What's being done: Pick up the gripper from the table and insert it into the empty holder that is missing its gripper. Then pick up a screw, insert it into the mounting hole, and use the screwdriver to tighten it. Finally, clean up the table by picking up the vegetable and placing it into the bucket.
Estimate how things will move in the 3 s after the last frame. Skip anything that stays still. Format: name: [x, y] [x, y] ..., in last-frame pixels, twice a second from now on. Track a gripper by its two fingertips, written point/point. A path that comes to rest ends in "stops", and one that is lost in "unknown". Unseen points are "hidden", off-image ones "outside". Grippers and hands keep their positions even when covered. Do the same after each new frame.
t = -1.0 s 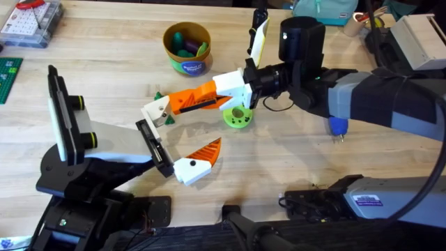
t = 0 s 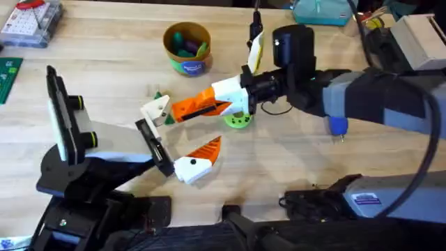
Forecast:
orange gripper finger with black pad: [193, 107] [184, 105] [178, 102] [171, 103] stops
left gripper: [221, 136]/[169, 96] [219, 132]/[165, 94] [217, 126]/[160, 92] stops
right gripper: [194, 102]/[201, 115] [188, 98]/[195, 111] [178, 96]/[186, 108] [170, 98]/[178, 111] stops

